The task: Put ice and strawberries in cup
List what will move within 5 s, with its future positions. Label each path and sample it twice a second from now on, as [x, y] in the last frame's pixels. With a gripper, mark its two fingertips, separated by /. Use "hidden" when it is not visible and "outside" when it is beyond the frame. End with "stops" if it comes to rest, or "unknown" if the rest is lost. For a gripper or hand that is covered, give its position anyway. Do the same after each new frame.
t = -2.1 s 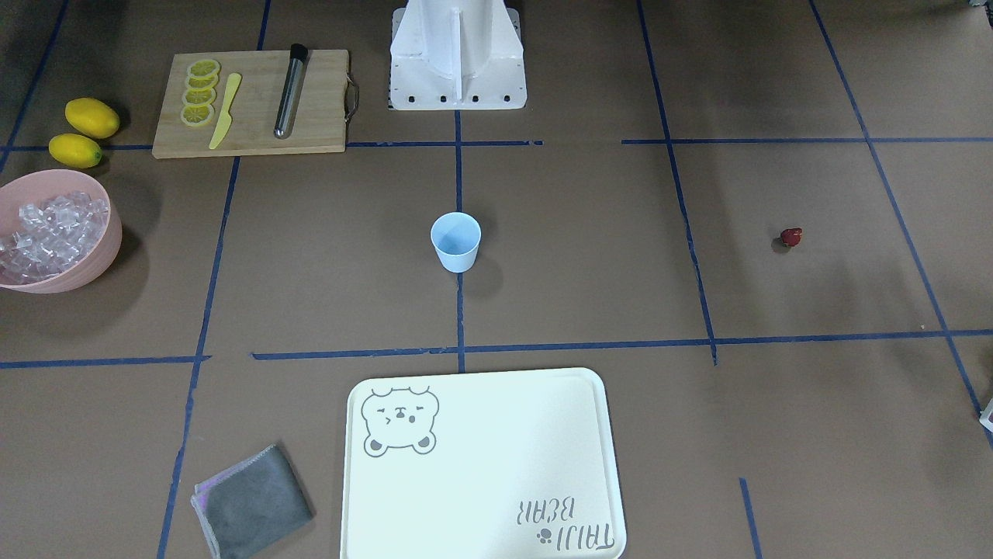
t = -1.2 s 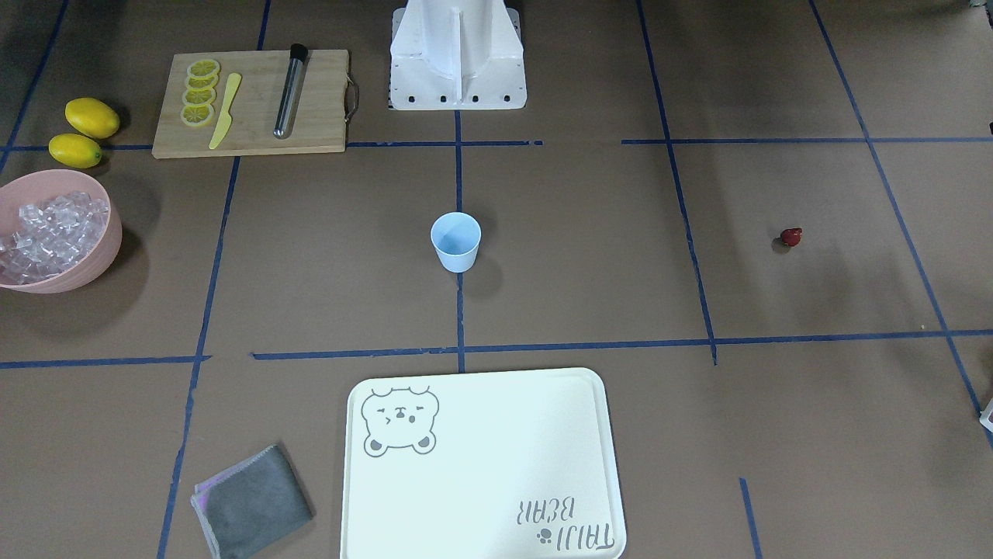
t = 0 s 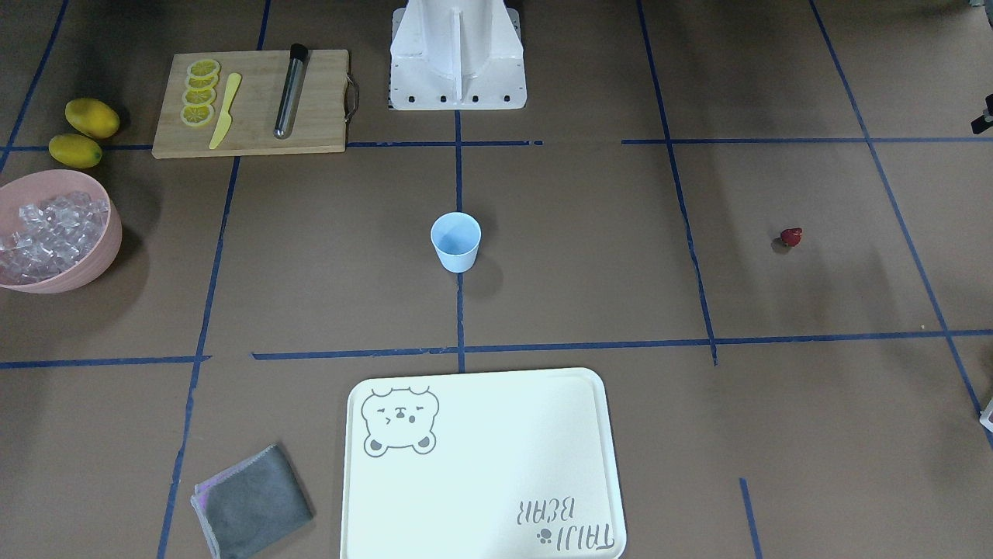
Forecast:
clear ice cube: [81, 228] [81, 228] [81, 228] [81, 228] [81, 228] [81, 228] [81, 228] [81, 228] [80, 226] [79, 221] [88, 210]
robot's right gripper: outside [36, 189]/outside [58, 212]/[19, 189] [83, 224]/[51, 198] [86, 228]/[55, 202] [88, 229]/[58, 204] [86, 229]/[60, 207] [83, 227]/[65, 212] [80, 224]/[69, 215] [80, 220]/[68, 211] [103, 211]/[90, 204]

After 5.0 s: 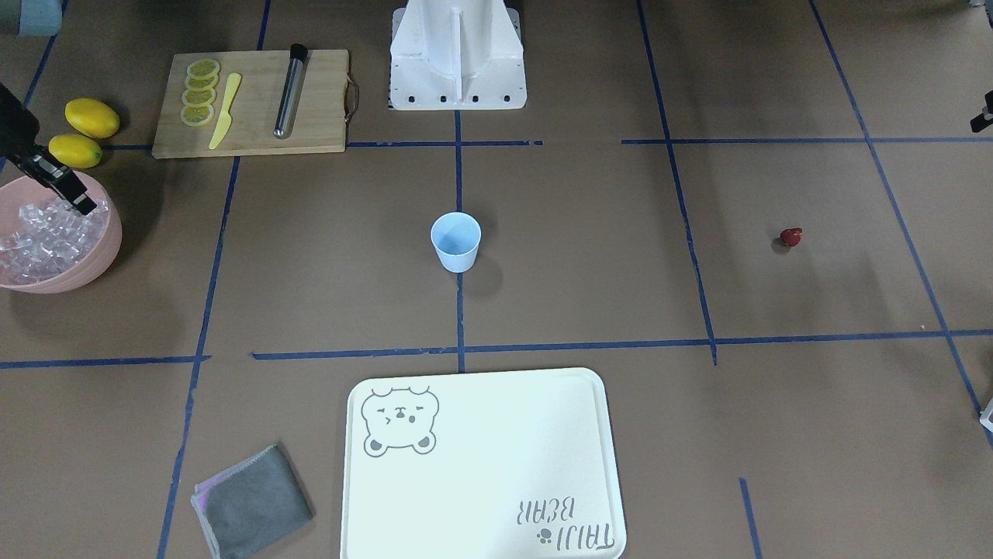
clear ice cube: [87, 210] [230, 204] [373, 198] hidden hidden hidden hidden hidden hidden hidden hidden
robot's right gripper: [102, 211]/[90, 204] [243, 199]/[229, 197] [398, 198]/[381, 195] [447, 215]/[431, 212] [475, 232]/[452, 227] [477, 225]/[431, 214] [330, 222]/[287, 207] [187, 199]/[138, 189] [87, 193]/[26, 194] [30, 198]/outside [37, 206]/outside

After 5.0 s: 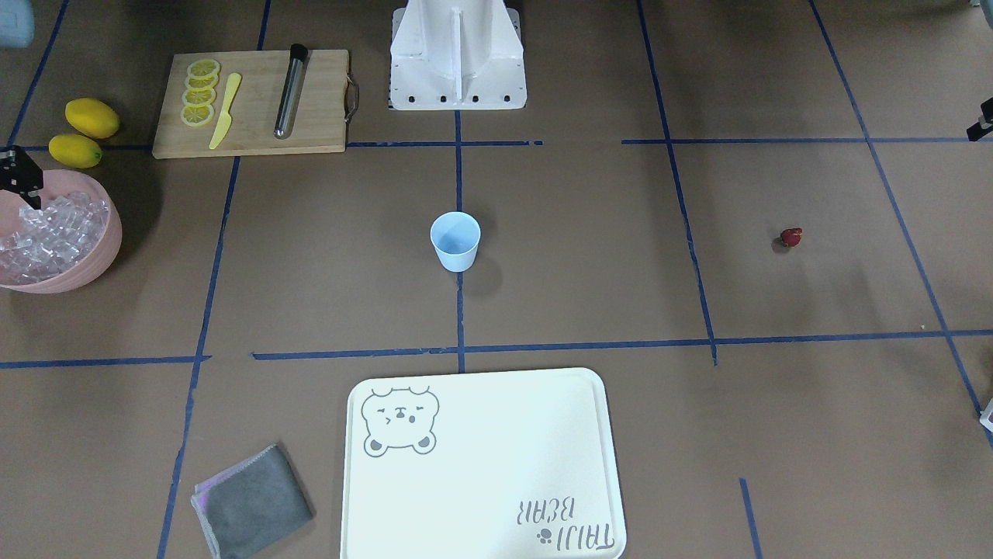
clear ice cube: [45, 213] [45, 213] [45, 213] [45, 213] [45, 213] [46, 212] [74, 210] [224, 222] [373, 234] [434, 238] [448, 239]
robot's right gripper: [36, 206]/outside [37, 209]/outside [48, 208]/outside [55, 209]/[4, 221] [52, 212]/[14, 220] [44, 214]/[26, 218] [71, 206]/[56, 209] [221, 216]/[206, 217] [406, 237]/[392, 235] [454, 243]/[441, 241] [462, 236]/[449, 235]

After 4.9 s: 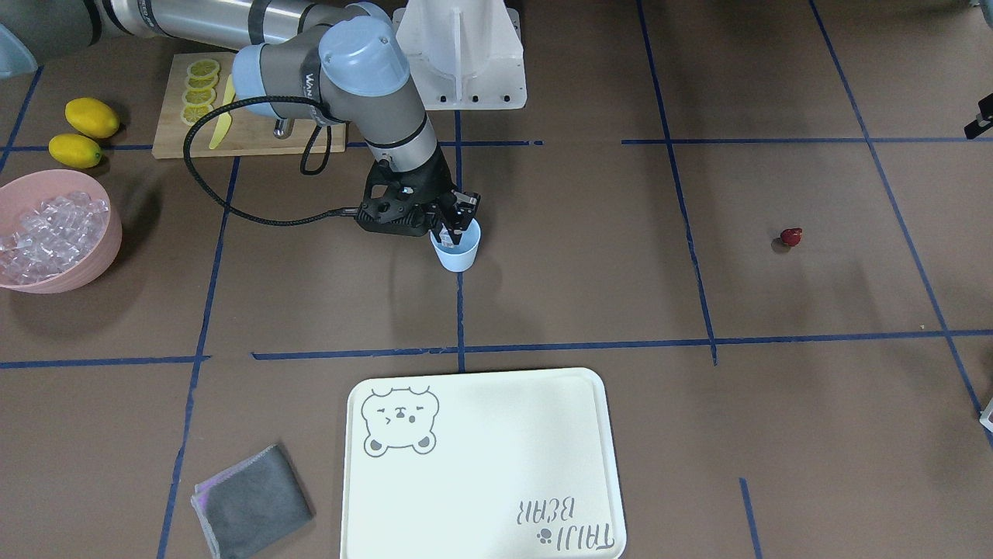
robot's right gripper: [460, 239]/[447, 237] [464, 233]/[450, 232] [479, 228]/[433, 224] [434, 226]/[388, 222] [268, 221]/[220, 220] [112, 207]/[56, 214] [45, 214]/outside [44, 231]/outside [50, 237]/outside [59, 237]/[6, 247] [59, 238]/[16, 246]

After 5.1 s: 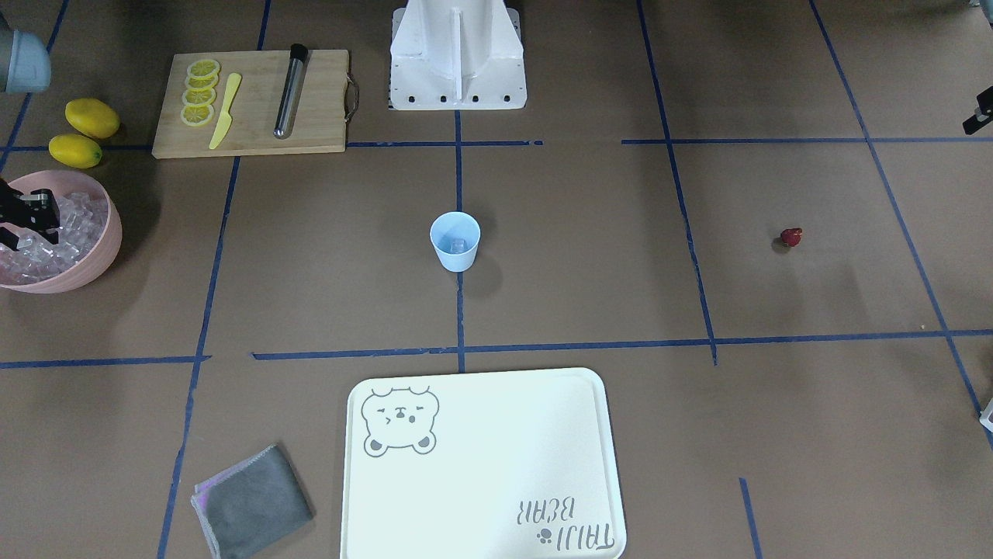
clear ice cube: [33, 244] [61, 234] [88, 223] [116, 213] [230, 216] [349, 220] [447, 226] [450, 242] stops
robot's left gripper: outside/[974, 129] outside/[974, 129] outside/[974, 129] outside/[974, 128] outside/[973, 127] outside/[972, 125] outside/[971, 124] outside/[964, 123] [970, 148]/[920, 136] [914, 177]/[861, 170] [879, 212]/[827, 206]
robot's right gripper: [58, 239]/[17, 246] [48, 242]/[31, 245] [55, 230]/[39, 233] [150, 213]/[135, 214] [373, 214]/[359, 214] [453, 218]/[440, 217] [458, 221]/[441, 220] [460, 221]/[417, 217] [297, 219]/[244, 213] [127, 217]/[67, 220] [80, 208]/[19, 214]

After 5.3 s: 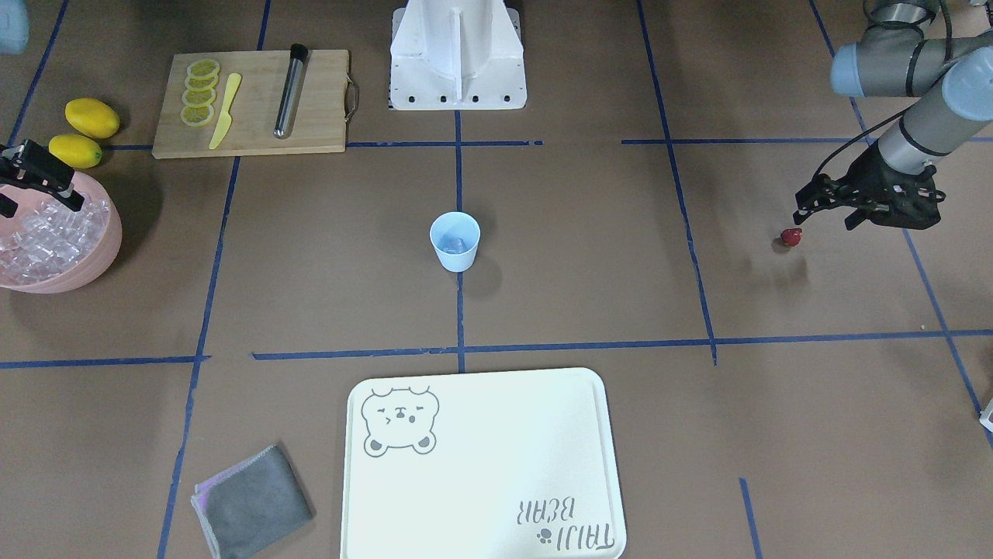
red strawberry: [790, 238] [790, 238] [790, 238] [790, 238] [784, 236] [739, 231] [604, 219] [476, 209] [472, 221] [467, 233] [464, 242]
robot's left gripper: [850, 225]/[801, 219] [829, 233]/[782, 227] [820, 236]/[773, 231] [813, 238]/[771, 233] [795, 239]/[778, 237] [763, 234]/[747, 232] [607, 214]/[590, 212] [480, 208]/[462, 207] [470, 217]/[451, 216] [470, 218]/[449, 216] [486, 218]/[440, 213]
robot's right gripper: [79, 208]/[18, 214] [79, 206]/[18, 212] [77, 207]/[15, 212] [77, 207]/[16, 212] [77, 207]/[15, 212] [75, 205]/[14, 211] [71, 204]/[9, 210] [66, 203]/[4, 209] [65, 199]/[3, 204] stops

